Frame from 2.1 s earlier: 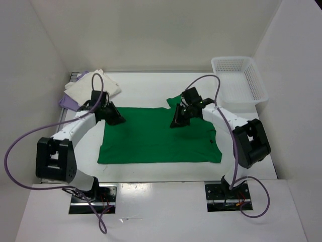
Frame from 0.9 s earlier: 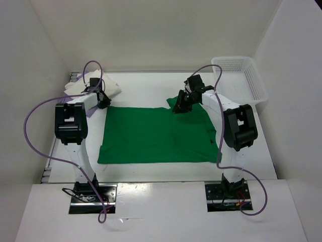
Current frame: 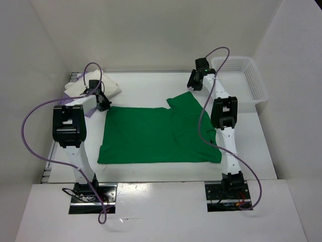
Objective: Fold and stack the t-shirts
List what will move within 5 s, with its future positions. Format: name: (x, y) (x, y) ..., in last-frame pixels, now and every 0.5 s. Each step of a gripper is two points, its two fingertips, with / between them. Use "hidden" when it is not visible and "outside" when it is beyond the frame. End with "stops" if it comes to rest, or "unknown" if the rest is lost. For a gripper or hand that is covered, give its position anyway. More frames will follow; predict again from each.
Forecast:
green t-shirt: (161, 133) (161, 133) (161, 133) (161, 133) (161, 133) (161, 133) (160, 137) (160, 142) stops
robot's left gripper: (109, 108)/(109, 108) (109, 109)/(109, 109) (109, 108)/(109, 108) (110, 108)/(110, 108) (110, 108)/(110, 108) (107, 104)/(107, 104) (104, 113)/(104, 113) (100, 128)/(100, 128) (97, 131)/(101, 127) (116, 125)/(119, 123) (122, 130)/(125, 129)
robot's right gripper: (188, 88)/(193, 90) (185, 90)/(188, 92) (187, 91)/(191, 92) (189, 92)/(190, 92) (187, 93)/(187, 93) (195, 93)/(195, 93) (206, 121)/(206, 121) (209, 135)/(209, 135) (211, 139)/(215, 141) (189, 129)/(192, 130) (180, 127)/(185, 128)

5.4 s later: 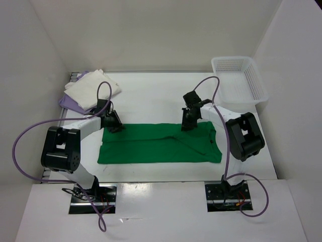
green t-shirt: (160, 143) (160, 143) (160, 143) (160, 143) (160, 143) (160, 143) (160, 143) (160, 143) (159, 143) (153, 141) (149, 132)
robot's left gripper: (122, 130)/(125, 128) (122, 127)/(124, 126) (124, 114)/(127, 113) (125, 126)/(128, 124) (125, 127)/(128, 125) (125, 127)/(128, 125) (126, 123)/(128, 122) (126, 121)/(129, 119) (131, 129)/(133, 128) (119, 132)/(121, 130) (119, 120)/(121, 118)
robot's right gripper: (182, 130)/(183, 130) (177, 143)/(177, 143) (183, 136)/(183, 136) (178, 143)/(183, 144) (175, 147)/(179, 147) (180, 146)/(180, 146) (174, 149)/(175, 148) (176, 145)/(176, 145) (186, 151)/(186, 151) (192, 128)/(192, 128) (177, 100)/(177, 100)

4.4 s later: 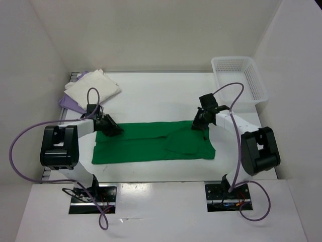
green t-shirt: (153, 142) (150, 133) (146, 123) (146, 123) (145, 121) (144, 116) (150, 116) (155, 116) (161, 116) (166, 117) (166, 118)
robot's left gripper: (121, 132)/(123, 130) (117, 122)/(120, 119) (136, 122)/(139, 120) (139, 119)/(139, 119) (138, 123)/(138, 123) (135, 123)/(135, 123) (116, 129)/(122, 125) (120, 132)/(122, 130) (131, 145)/(139, 143) (141, 157)/(147, 156) (144, 159)/(148, 158)
robot's right gripper: (192, 129)/(192, 129) (180, 107)/(180, 107) (160, 77)/(165, 78) (179, 118)/(179, 118) (182, 108)/(182, 108) (169, 98)/(173, 100) (150, 143)/(156, 145) (157, 136)/(157, 136) (182, 139)/(188, 142) (189, 150)/(193, 153) (188, 157)/(191, 160)

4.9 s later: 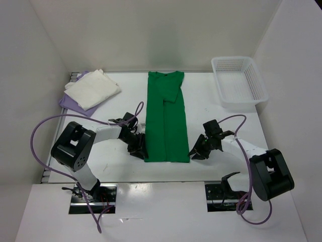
green t-shirt: (166, 117) (166, 118) (163, 115) (162, 107) (163, 106) (163, 106) (161, 112) (157, 118) stops
robot's left gripper: (144, 158)/(148, 157) (146, 161)/(146, 161) (142, 152)/(142, 152) (141, 117)/(141, 117) (140, 110)/(144, 108) (150, 117)/(153, 116) (147, 134)/(149, 132) (138, 145)/(141, 143) (148, 119)/(150, 117) (134, 120)/(140, 116) (127, 150)/(134, 145)
robot's right gripper: (188, 155)/(192, 158) (187, 159)/(187, 159) (186, 152)/(186, 152) (180, 115)/(180, 115) (182, 109)/(183, 109) (179, 114)/(179, 114) (175, 133)/(175, 133) (177, 139)/(177, 139) (164, 122)/(164, 122) (163, 122)/(166, 123) (174, 140)/(180, 143)

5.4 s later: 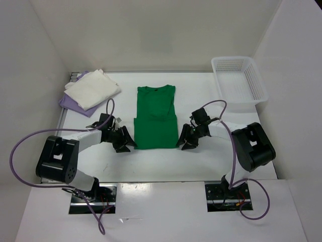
green t-shirt: (156, 118) (156, 118) (156, 118) (156, 118) (156, 118) (157, 122) (157, 115) (158, 109) (159, 105) (160, 105) (162, 101)
robot's left gripper: (130, 151)/(137, 146) (134, 149)/(136, 147) (136, 146)/(136, 146) (134, 148)/(139, 146) (137, 148)/(137, 148) (136, 156)/(136, 156) (137, 104)/(137, 104) (139, 96)/(139, 96) (145, 91)/(148, 88) (149, 123)/(153, 119) (135, 120)/(144, 113)
robot's right gripper: (176, 146)/(182, 149) (177, 146)/(178, 147) (177, 146)/(177, 146) (178, 146)/(178, 146) (178, 145)/(178, 145) (180, 153)/(180, 153) (178, 108)/(178, 108) (174, 89)/(175, 89) (175, 92)/(175, 92) (174, 115)/(174, 115) (173, 110)/(176, 112)

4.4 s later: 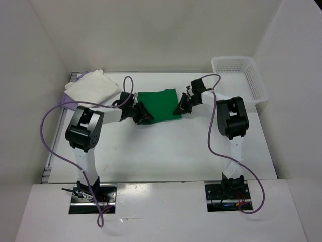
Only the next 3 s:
green t-shirt: (159, 105) (161, 102) (163, 99) (162, 93) (116, 81) (92, 90) (92, 89)
robot's left gripper: (150, 122)/(154, 119) (137, 123)/(145, 116) (143, 109)/(149, 104) (157, 86)/(157, 86) (80, 84)/(85, 72) (80, 113)/(85, 99) (89, 119)/(97, 107)
robot's right gripper: (173, 113)/(173, 113) (173, 113)/(175, 114) (176, 103)/(180, 105) (184, 111)/(187, 114) (183, 112)/(187, 114) (175, 127)/(183, 132) (173, 127)/(183, 133)

